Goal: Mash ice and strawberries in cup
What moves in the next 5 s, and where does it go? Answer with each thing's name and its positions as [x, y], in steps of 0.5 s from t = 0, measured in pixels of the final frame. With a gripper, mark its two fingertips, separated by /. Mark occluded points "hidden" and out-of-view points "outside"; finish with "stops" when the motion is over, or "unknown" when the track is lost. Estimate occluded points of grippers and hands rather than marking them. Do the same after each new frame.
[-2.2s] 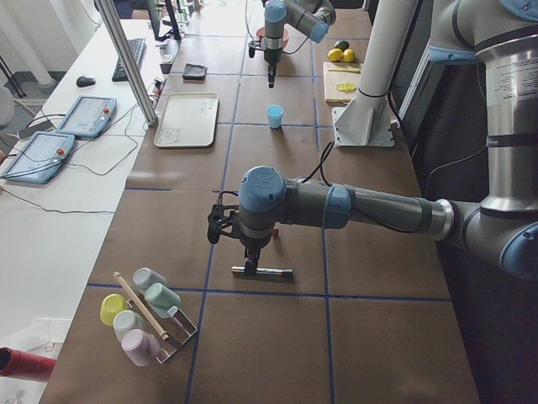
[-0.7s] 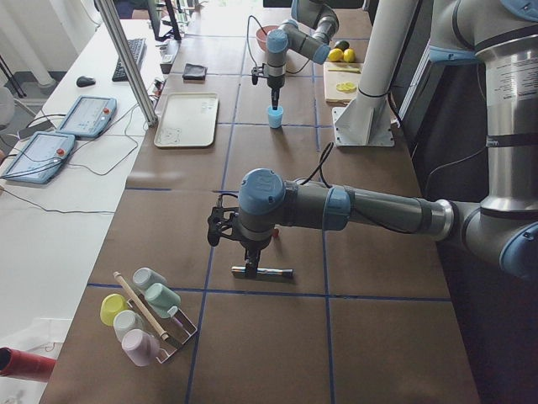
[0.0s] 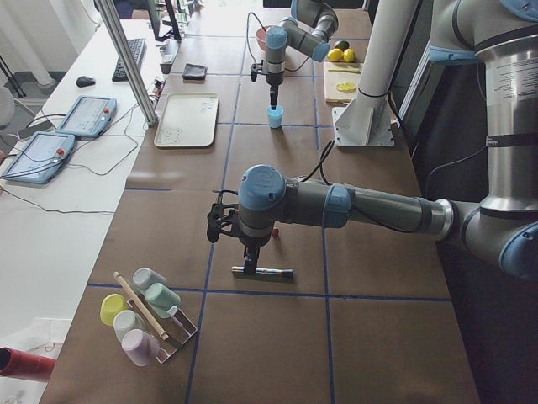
robot's left gripper: [250, 268]/[253, 237] [246, 252]/[253, 223] [253, 218]/[256, 192] [261, 218]/[261, 195] [264, 229]/[264, 208] [268, 234]/[268, 213] [271, 236]/[271, 215] [275, 241]/[275, 221] [275, 241]/[275, 222] [275, 239]/[275, 228] [275, 233]/[275, 225]
robot's right gripper: [273, 110]/[274, 97] [261, 85]/[263, 74] [248, 45]/[247, 35] [249, 17]/[245, 8] [256, 5]/outside [263, 6]/outside [267, 6]/outside stops

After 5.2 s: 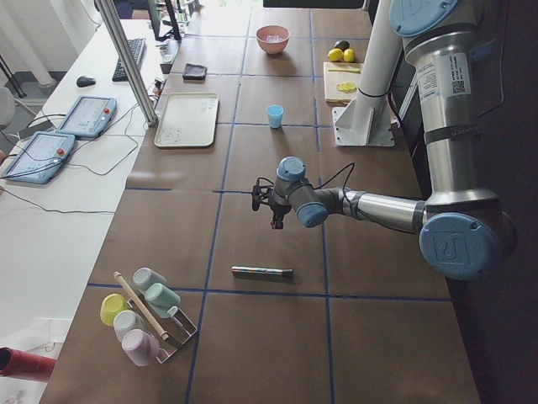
small red strawberry: [274, 224] [270, 176] [271, 142] [274, 116] hidden hidden hidden hidden hidden hidden hidden
robot's left gripper: [275, 227]/[275, 220] [273, 187]/[273, 180] [273, 133]/[272, 127] [275, 119]/[274, 113] [277, 109]/[276, 103] [275, 109]/[274, 103] [275, 109]/[273, 99] [274, 109]/[272, 95] [266, 126]/[267, 111] [249, 166]/[253, 149] [235, 229]/[242, 207]

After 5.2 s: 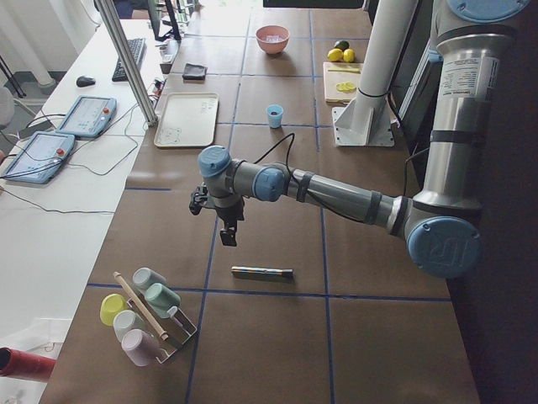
steel muddler with black tip: [262, 272] [262, 272] [262, 272] [262, 272] [262, 272] [262, 272] [258, 258] [249, 227] [240, 195] [235, 165] [237, 135]
robot's left gripper: [235, 244]/[242, 221] [237, 274]/[240, 249] [244, 277]/[246, 253] [248, 285]/[249, 261] [248, 285]/[249, 262] [249, 282]/[250, 265] [249, 278]/[250, 267] [246, 263]/[246, 256] [234, 212]/[237, 205] [219, 149]/[224, 144] [229, 101]/[234, 96]

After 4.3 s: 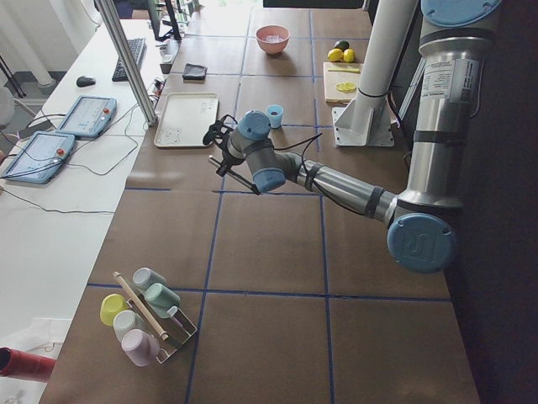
steel muddler with black tip: [235, 175] [237, 146] [239, 116] [241, 87] [252, 82] [259, 84] [265, 86] [271, 89] [272, 92] [271, 96] [271, 97]
robot's left gripper: [222, 174]/[226, 168] [225, 114]/[229, 109] [230, 85]/[235, 80] [234, 74]/[239, 70] [244, 73]/[250, 70] [258, 74]/[263, 70] [264, 77]/[269, 74] [265, 80]/[270, 77] [265, 83]/[270, 80] [264, 85]/[269, 82] [263, 88]/[268, 84]

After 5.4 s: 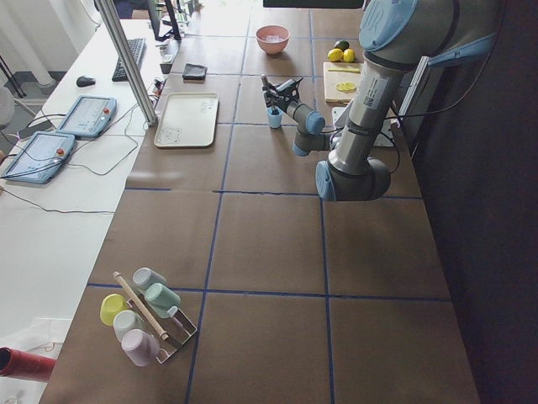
steel muddler with black tip: [271, 98] [259, 100] [247, 101] [236, 110] [241, 146] [245, 173] hidden hidden [256, 273] stops
robot's left gripper: [263, 87]/[268, 84] [261, 75]/[266, 72] [246, 71]/[251, 67] [223, 108]/[227, 102] [226, 151]/[227, 144] [232, 190]/[231, 182] [238, 240]/[239, 232] [239, 274]/[241, 266] [243, 277]/[244, 269] [248, 274]/[249, 266] [247, 275]/[249, 267]

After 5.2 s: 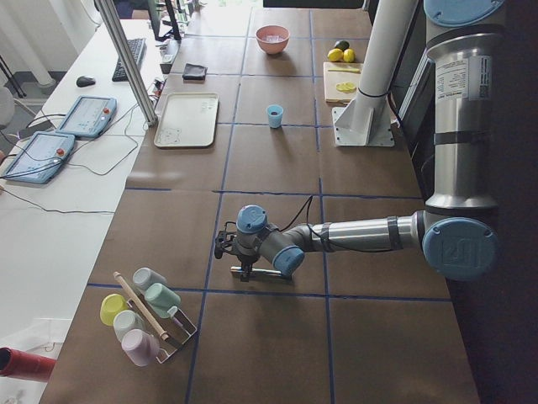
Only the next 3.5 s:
robot's left gripper: [246, 277]/[249, 263] [247, 278]/[253, 254] [240, 284]/[250, 259] [239, 295]/[248, 265] stops

